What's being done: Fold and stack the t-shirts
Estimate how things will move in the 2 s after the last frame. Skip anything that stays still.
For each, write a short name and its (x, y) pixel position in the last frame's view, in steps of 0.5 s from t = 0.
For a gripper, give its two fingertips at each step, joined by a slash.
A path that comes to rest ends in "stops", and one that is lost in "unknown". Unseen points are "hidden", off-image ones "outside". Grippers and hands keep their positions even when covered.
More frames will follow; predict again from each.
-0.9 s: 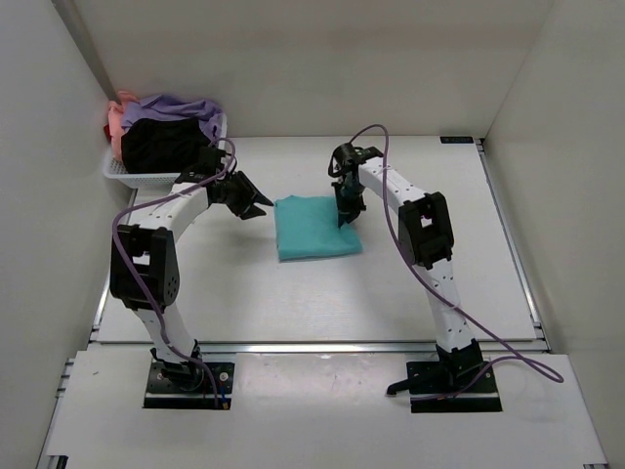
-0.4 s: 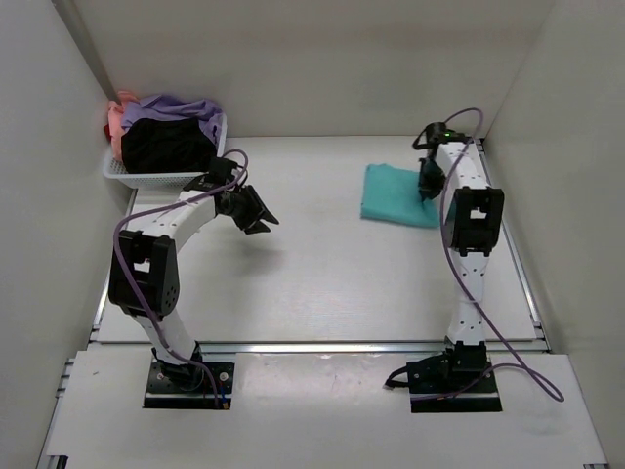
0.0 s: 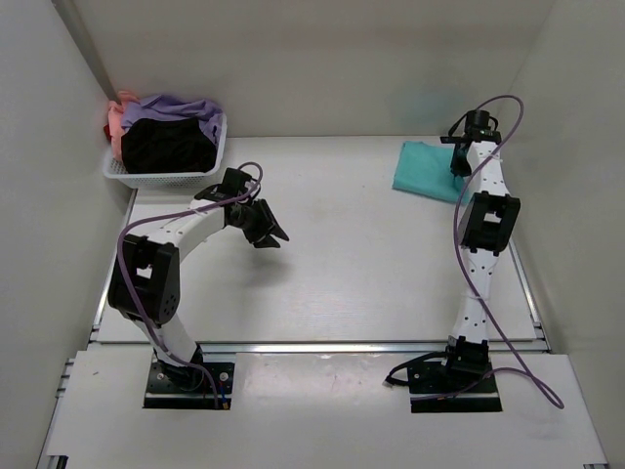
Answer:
folded teal t-shirt: (436, 173) (449, 162) (453, 161) stops
robot's left gripper: (280, 245)/(287, 238) (285, 254)/(292, 248) (289, 258)/(300, 250) (279, 244)/(298, 227) (269, 229)/(289, 215)
robot's right gripper: (456, 175)/(460, 176) (472, 165)/(476, 165) (475, 154)/(505, 153) (428, 150)/(475, 146) (435, 245)/(478, 248)

